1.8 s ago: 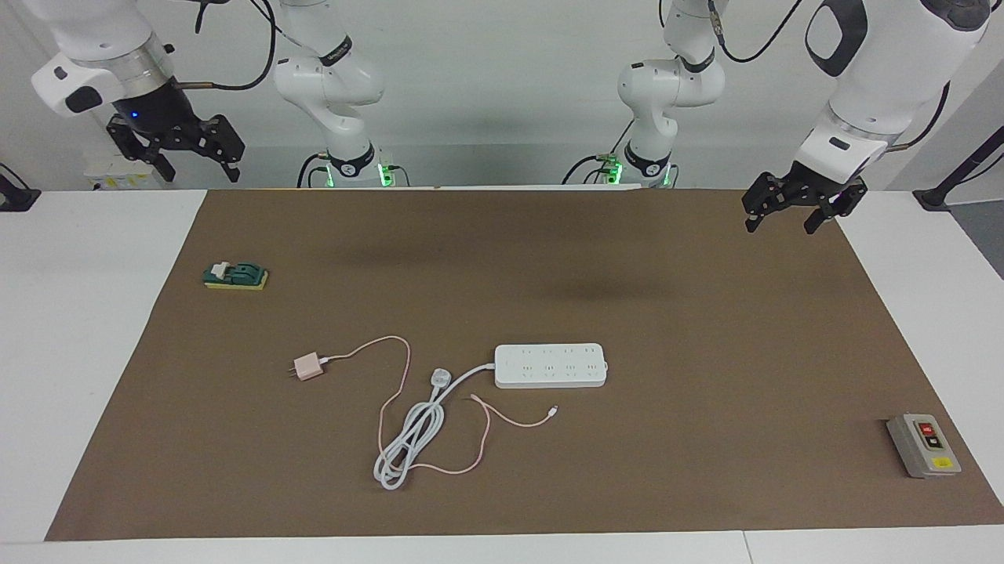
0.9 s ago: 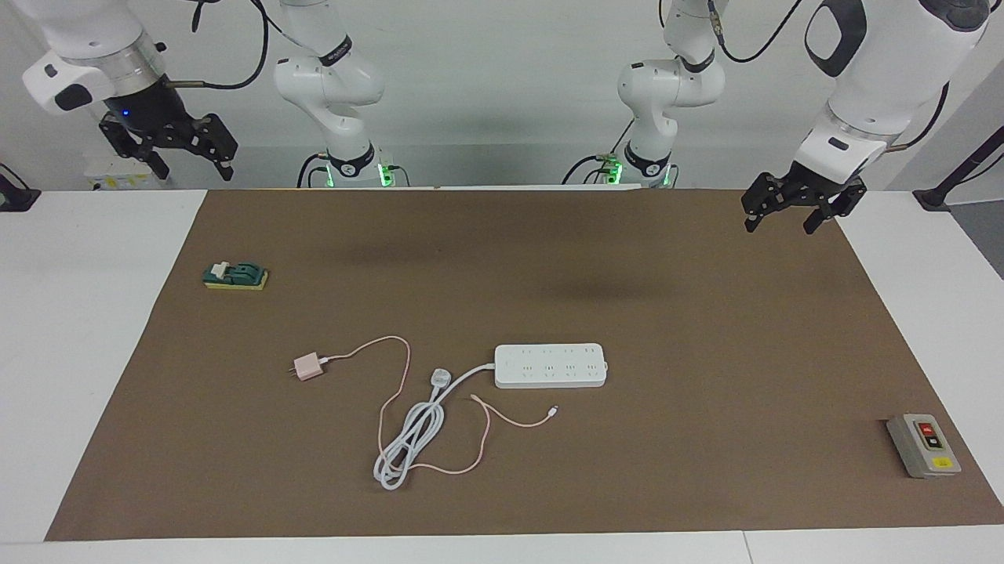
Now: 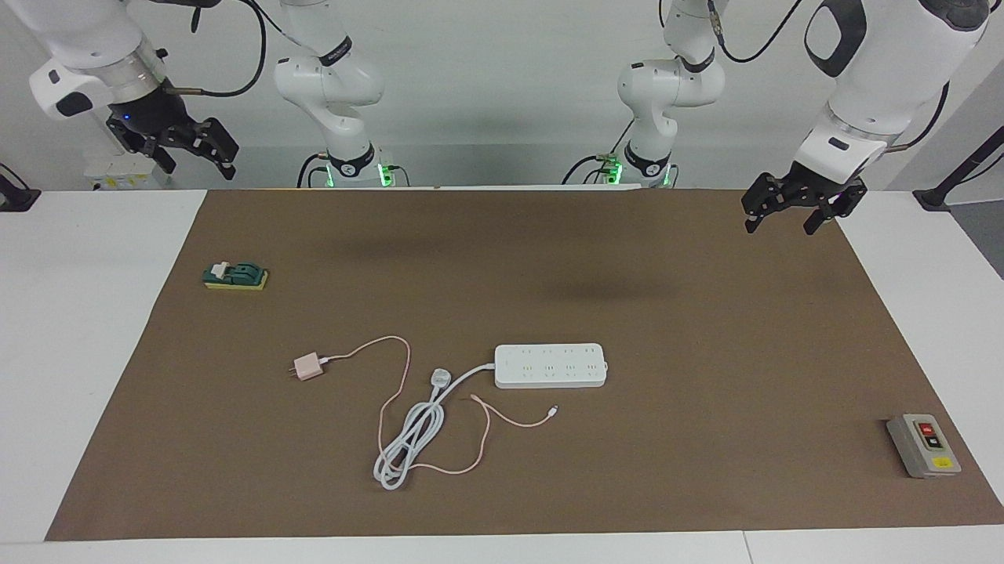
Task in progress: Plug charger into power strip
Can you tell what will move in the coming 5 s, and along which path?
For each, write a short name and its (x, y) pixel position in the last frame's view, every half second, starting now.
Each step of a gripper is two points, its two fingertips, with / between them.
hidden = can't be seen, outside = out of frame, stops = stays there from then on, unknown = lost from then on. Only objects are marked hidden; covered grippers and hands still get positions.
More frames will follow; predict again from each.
left gripper: (169, 172)/(232, 179) (231, 236)/(244, 240) (248, 306)/(259, 298) (270, 342)/(259, 307) (282, 361)/(275, 321) (294, 363)/(288, 321) (304, 368)/(296, 327) (308, 372)/(299, 332) (310, 377)/(301, 341) (312, 378)/(304, 349) (315, 372)/(307, 350)
right gripper: (750, 232)/(810, 233) (737, 230)/(793, 233) (682, 215)/(728, 229) (645, 194)/(678, 223) (610, 200)/(621, 236) (548, 212)/(551, 250) (525, 237)/(524, 273) (516, 241)/(513, 277) (513, 243)/(510, 278) stops

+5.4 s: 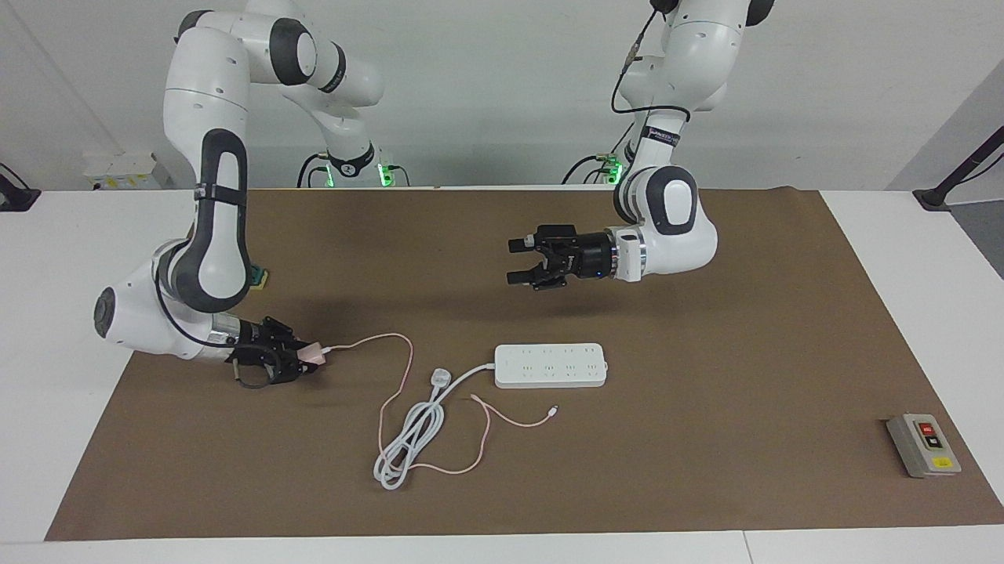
pink charger: (311, 354) (316, 336) (342, 316) (375, 294) (424, 274) (469, 271) (474, 272) (473, 274) (469, 277) stops
left gripper: (317, 367)/(309, 346) (323, 350)/(315, 326) (347, 331)/(342, 305) (380, 310)/(375, 282) (429, 289)/(424, 261) (474, 287)/(469, 259) (479, 288)/(474, 260) (478, 289)/(474, 261) (474, 292)/(471, 264) stops
right gripper: (508, 246)/(507, 279) (508, 244)/(507, 279) (508, 246)/(507, 280) (508, 247)/(508, 282) (501, 244)/(500, 278) (474, 239)/(478, 276) (471, 244)/(477, 278) (473, 249)/(478, 283) stops

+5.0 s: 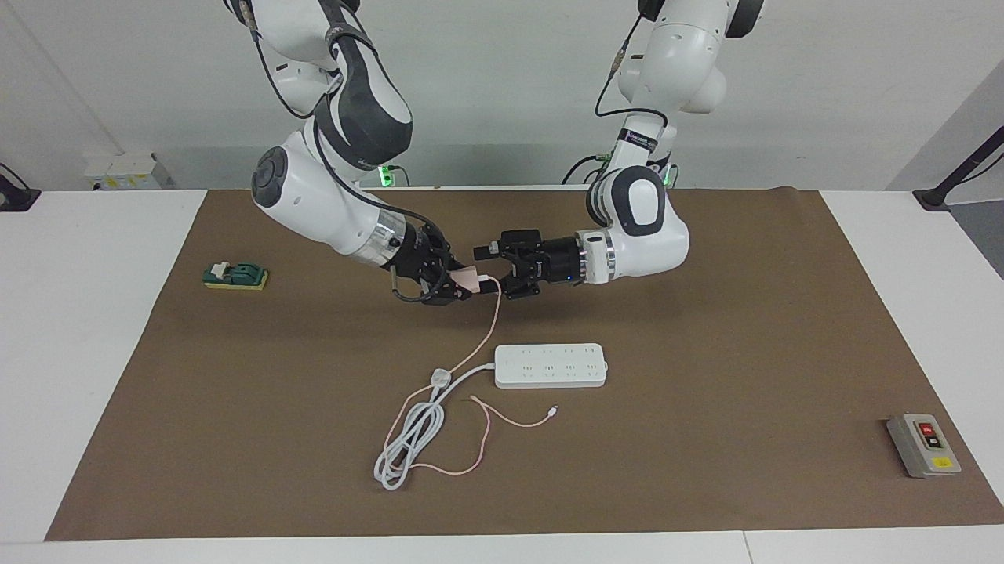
pink charger: (464, 279) (464, 279) (464, 279) (464, 280) (464, 280) (465, 280) (466, 280) (465, 280) (464, 280) (469, 283) (489, 290)
right gripper: (474, 252)/(479, 288) (473, 264)/(480, 297) (469, 266)/(479, 299) (462, 265)/(473, 298) (453, 263)/(465, 298) (455, 266)/(468, 298) (459, 272)/(471, 297) (458, 276)/(468, 292) (458, 277)/(466, 288) (463, 279)/(470, 288) (483, 285)/(489, 293)

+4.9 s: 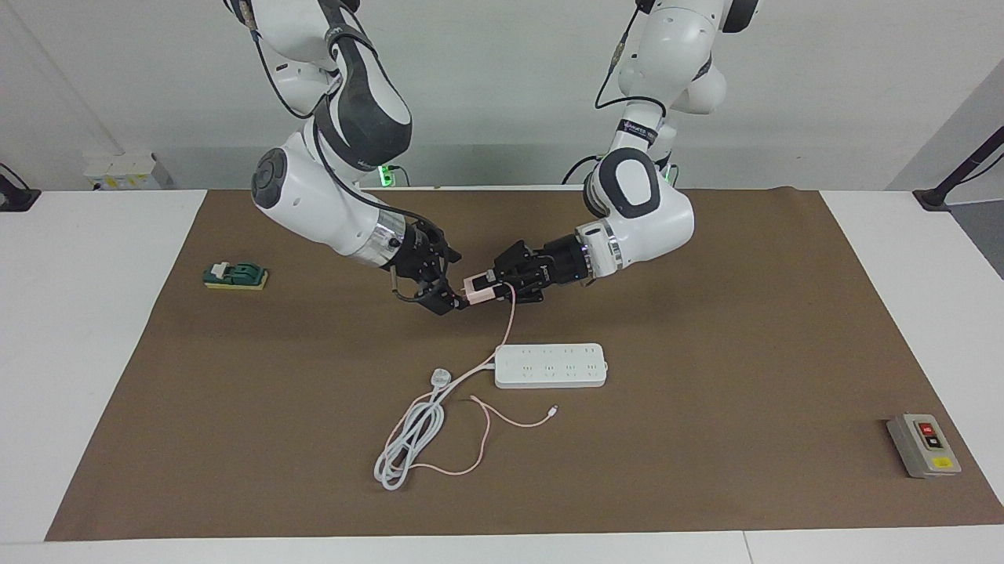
pink charger: (479, 288) (522, 291) (593, 273) (627, 255) (660, 253) (677, 256) (680, 261) (656, 288) (642, 318) (636, 351) (668, 368)
left gripper: (466, 306)/(461, 257) (453, 303)/(446, 255) (409, 297)/(403, 257) (355, 292)/(365, 284) (305, 275)/(320, 271) (212, 249)/(269, 255) (197, 227)/(257, 227) (183, 197)/(247, 194) (172, 195)/(238, 193) stops
right gripper: (472, 284)/(479, 291) (517, 285)/(524, 293) (588, 270)/(598, 274) (620, 253)/(633, 254) (652, 251)/(667, 249) (669, 256)/(683, 251) (677, 267)/(685, 256) (661, 297)/(661, 283) (649, 327)/(646, 313) (646, 362)/(642, 348) (679, 379)/(675, 363)

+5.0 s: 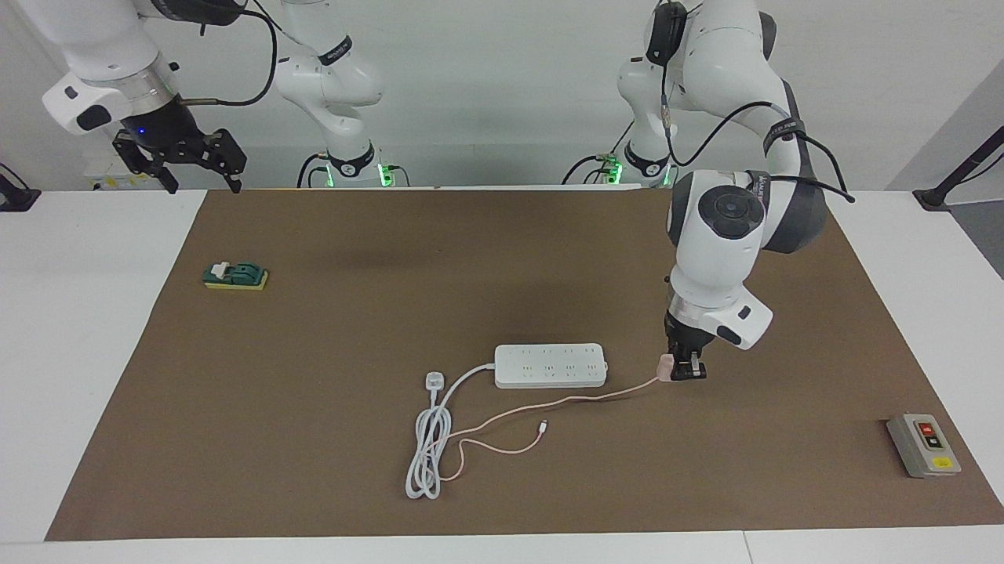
pink charger: (668, 368) (647, 364) (623, 359) (605, 348) (598, 343) (592, 340) stops
right gripper: (679, 379)/(675, 363) (658, 375)/(653, 359) (634, 370)/(629, 354) (615, 359)/(611, 343) (607, 354)/(603, 338) (601, 351)/(597, 335) stops

